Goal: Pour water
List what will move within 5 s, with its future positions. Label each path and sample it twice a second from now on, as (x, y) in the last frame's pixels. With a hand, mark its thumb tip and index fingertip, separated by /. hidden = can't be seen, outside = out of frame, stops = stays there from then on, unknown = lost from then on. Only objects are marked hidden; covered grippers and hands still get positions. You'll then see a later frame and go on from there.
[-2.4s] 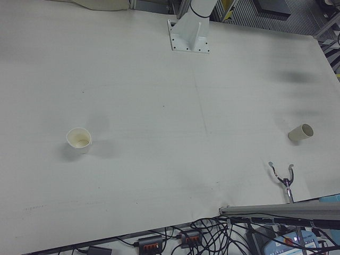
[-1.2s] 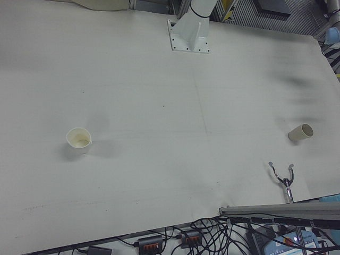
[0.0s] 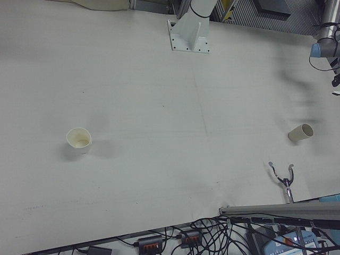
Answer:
right robot hand: (332, 93)/(339, 126) (320, 101)/(337, 135) (308, 109)/(334, 143) (304, 112)/(333, 146) (303, 113)/(333, 147) (302, 114)/(332, 147) (300, 116)/(329, 148) (296, 118)/(324, 149) (294, 120)/(315, 145) (292, 121)/(306, 142) (290, 121)/(302, 142)

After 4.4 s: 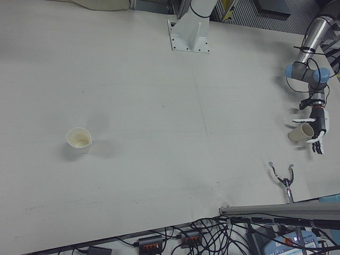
beige paper cup: (301, 132) (300, 132) (298, 132) (300, 131) (303, 130) (307, 128) (308, 127) (309, 126) (310, 125) (314, 124) (319, 123)
right robot hand: (293, 121)/(307, 142) (290, 121)/(303, 142) (288, 122)/(299, 142) (289, 123)/(299, 141) (292, 125)/(301, 138) (294, 127)/(303, 136) (297, 124)/(304, 134) (300, 117)/(304, 133) (303, 110)/(305, 132) (307, 108)/(309, 131) (311, 108)/(315, 130)

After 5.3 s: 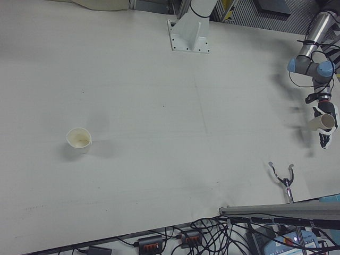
beige paper cup: (322, 122) (326, 121) (331, 120) (332, 119) (333, 117) (334, 115) (334, 114) stops
left robot hand: outside outside outside outside outside (39, 87)/(4, 138) (58, 99)/(15, 150) (77, 112)/(26, 163) (82, 118)/(19, 167) (83, 120)/(19, 166) (87, 123)/(28, 165)
right robot hand: (313, 108)/(318, 130) (318, 110)/(324, 129) (322, 113)/(330, 128) (323, 113)/(331, 126) (324, 112)/(332, 124) (325, 111)/(333, 123) (326, 110)/(334, 122) stops

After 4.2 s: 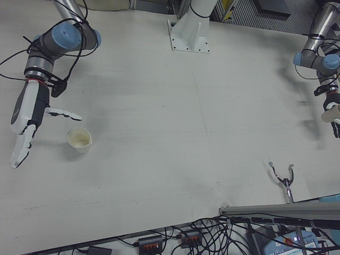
white paper cup: (80, 140) (80, 140) (80, 140) (80, 140) (80, 140) (80, 140) (80, 140) (81, 140) (82, 139) (86, 134) (89, 130)
left robot hand: (81, 119)/(13, 167) (84, 121)/(22, 166) (88, 123)/(31, 165) (91, 125)/(40, 164) (92, 127)/(46, 163) (93, 129)/(51, 163) (95, 130)/(57, 162) (97, 131)/(62, 162) (100, 131)/(68, 161) (101, 132)/(83, 151) (103, 131)/(94, 142)

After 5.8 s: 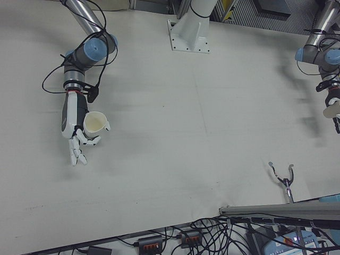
white paper cup: (95, 126) (101, 119) (103, 119) (119, 117) (152, 111) (171, 101) (188, 89) (204, 77) (209, 72) (211, 67) (210, 64)
beige paper cup: (337, 109) (319, 111) (282, 111) (257, 109) (246, 104) (242, 101) (240, 99) (238, 96) (233, 92) (227, 88) (222, 85)
left robot hand: (109, 130)/(100, 137) (116, 125)/(107, 131) (118, 126)/(110, 132) (134, 124)/(126, 131) (166, 119)/(156, 129) (182, 109)/(178, 119) (195, 98)/(198, 107) (208, 87)/(217, 95) (212, 81)/(224, 89) (214, 77)/(229, 85) (215, 74)/(231, 82)
right robot hand: (329, 104)/(337, 115) (310, 105)/(316, 117) (273, 102)/(277, 117) (248, 100)/(250, 115) (237, 97)/(238, 110) (233, 94)/(234, 106) (230, 91)/(232, 103) (228, 89)/(229, 100) (223, 85)/(223, 96) (218, 81)/(217, 92) (214, 77)/(211, 88)

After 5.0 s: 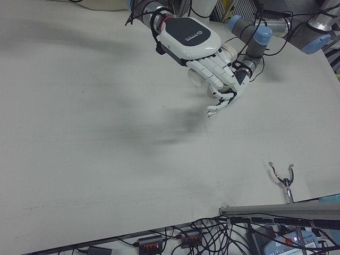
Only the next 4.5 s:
white paper cup: (212, 63) (173, 78) (134, 93) (104, 100) (88, 100) (85, 103) (82, 106) stops
beige paper cup: (222, 84) (236, 90) (251, 95) (274, 103) (300, 113) (310, 118) (320, 123) (324, 125) stops
left robot hand: (217, 73)/(234, 81) (181, 88)/(188, 97) (146, 102)/(143, 112) (119, 107)/(110, 119) (107, 103)/(96, 118) (103, 105)/(91, 120) (100, 106)/(87, 123) stops
right robot hand: (214, 77)/(210, 88) (227, 82)/(226, 94) (241, 87)/(243, 99) (264, 97)/(267, 109) (290, 108)/(295, 120) (300, 112)/(306, 124) (310, 116)/(318, 129) (314, 116)/(322, 131) (314, 112)/(321, 131) (313, 109)/(320, 130)

